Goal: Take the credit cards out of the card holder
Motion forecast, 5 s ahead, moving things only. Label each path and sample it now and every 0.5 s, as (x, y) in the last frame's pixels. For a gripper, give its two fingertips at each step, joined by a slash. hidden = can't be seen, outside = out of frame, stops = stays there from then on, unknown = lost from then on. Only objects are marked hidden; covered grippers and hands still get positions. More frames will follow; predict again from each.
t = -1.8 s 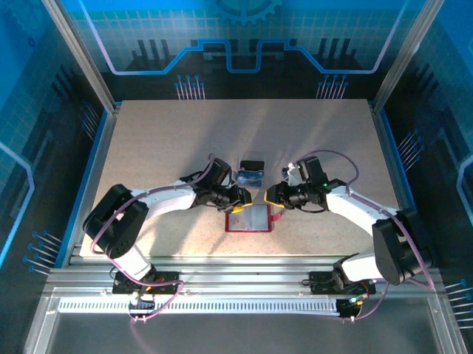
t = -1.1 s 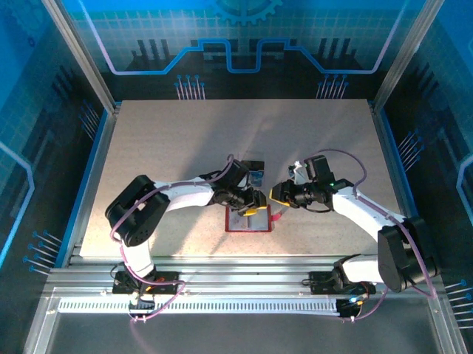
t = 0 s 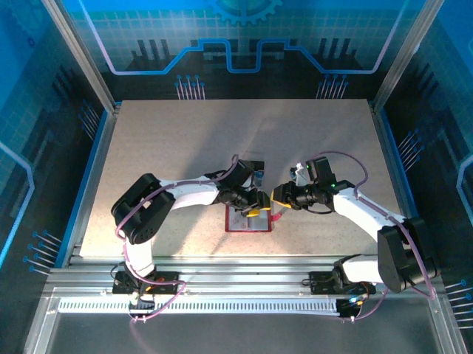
robot's left gripper: (259, 213)/(269, 208) (242, 209)/(251, 204) (229, 211)/(236, 206) (233, 212)/(234, 211) (233, 214)/(234, 214) (233, 215)/(233, 215) (233, 215)/(233, 215) (236, 215)/(236, 215) (233, 218)/(233, 218) stops
robot's right gripper: (272, 198)/(278, 201) (269, 198)/(275, 201) (252, 205)/(258, 208) (243, 211)/(249, 214) (241, 214)/(246, 217) (243, 216)/(249, 218) (245, 216)/(252, 218) stops

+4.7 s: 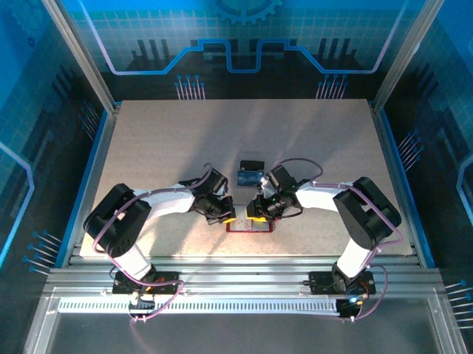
pink credit card: (243, 218) (244, 218) (244, 218) (245, 218) (251, 216) (257, 216) (258, 217) (257, 216) (250, 215) (253, 205) (258, 193)
robot's left gripper: (234, 219)/(234, 219) (235, 219)/(236, 219) (235, 219)/(236, 219) (235, 219)/(235, 219) (235, 219)/(235, 219) (234, 219)/(235, 219) (233, 216)/(237, 215) (233, 214)/(237, 213) (226, 212)/(230, 211) stops
robot's right gripper: (247, 217)/(253, 219) (248, 216)/(253, 218) (250, 216)/(252, 217) (252, 215)/(253, 216) (256, 214)/(256, 214) (265, 214)/(265, 214) (263, 215)/(265, 215) (261, 217)/(262, 217) (254, 215)/(254, 215) (252, 213)/(252, 213) (259, 196)/(259, 196)

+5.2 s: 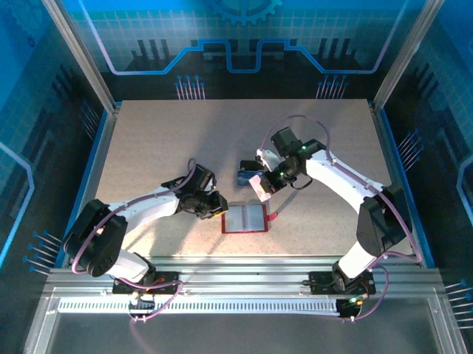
pink credit card: (260, 188) (263, 179) (259, 165) (253, 153) stops
robot's left gripper: (223, 212)/(226, 210) (222, 209)/(226, 207) (220, 206)/(223, 204) (216, 203)/(219, 201) (214, 202)/(218, 200) (213, 203)/(217, 201) (213, 203)/(217, 201) (213, 203)/(217, 201) (213, 203)/(217, 201) (214, 203)/(217, 201) (217, 201)/(220, 198)
robot's right gripper: (264, 189)/(264, 189) (267, 180)/(267, 180) (263, 166)/(263, 166) (255, 151)/(255, 150) (256, 152)/(256, 152) (255, 158)/(255, 156) (253, 153)/(253, 149) (253, 148)/(254, 143) (254, 149)/(255, 144) (254, 146)/(256, 140) (248, 161)/(250, 155)

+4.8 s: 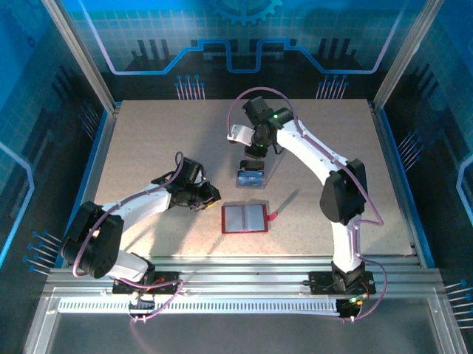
robot's left gripper: (216, 201)/(219, 199) (217, 202)/(220, 200) (217, 202)/(220, 200) (222, 208)/(224, 206) (222, 211)/(222, 211) (221, 216)/(221, 216) (222, 216)/(222, 216) (222, 216)/(222, 216) (222, 216)/(222, 216) (221, 215)/(222, 214) (225, 215)/(230, 212)
robot's right gripper: (250, 154)/(252, 148) (240, 173)/(243, 166) (231, 194)/(235, 189) (233, 211)/(236, 209) (239, 214)/(241, 214) (237, 220)/(240, 220) (235, 218)/(239, 219) (238, 219)/(242, 220) stops

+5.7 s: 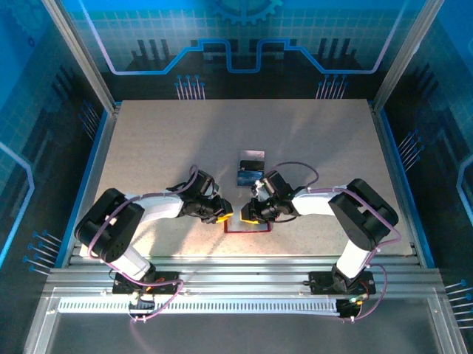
robot's left gripper: (228, 217)/(232, 214) (230, 217)/(234, 214) (234, 216)/(236, 215) (235, 214)/(238, 212) (238, 211)/(242, 208) (247, 209)/(254, 205) (252, 214)/(259, 209) (255, 217)/(262, 213) (256, 217)/(264, 213) (256, 215)/(264, 210) (240, 211)/(247, 206)
robot's right gripper: (242, 219)/(246, 220) (243, 219)/(246, 220) (243, 219)/(246, 220) (243, 216)/(246, 218) (254, 207)/(258, 208) (266, 201)/(270, 203) (271, 203)/(275, 206) (272, 204)/(276, 206) (273, 203)/(277, 205) (272, 204)/(276, 206) (259, 208)/(263, 210)

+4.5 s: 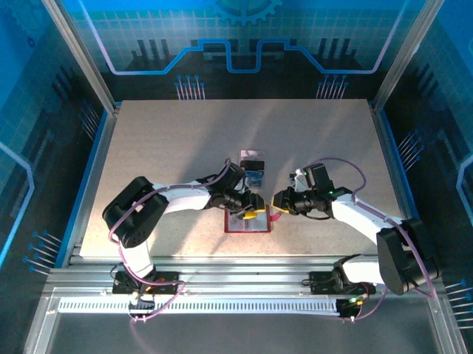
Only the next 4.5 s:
robot's left gripper: (256, 214)/(264, 210) (240, 211)/(247, 206) (230, 213)/(235, 210) (231, 214)/(232, 214) (229, 217)/(230, 216) (229, 218)/(230, 217) (228, 219)/(229, 219) (228, 220)/(229, 219) (232, 211)/(233, 210) (234, 215)/(234, 215)
robot's right gripper: (272, 204)/(276, 206) (258, 208)/(262, 210) (245, 216)/(249, 217) (240, 216)/(245, 217) (240, 217)/(244, 218) (242, 217)/(246, 219) (242, 217)/(247, 219) (244, 217)/(250, 218) (247, 212)/(252, 214) (248, 214)/(254, 216)

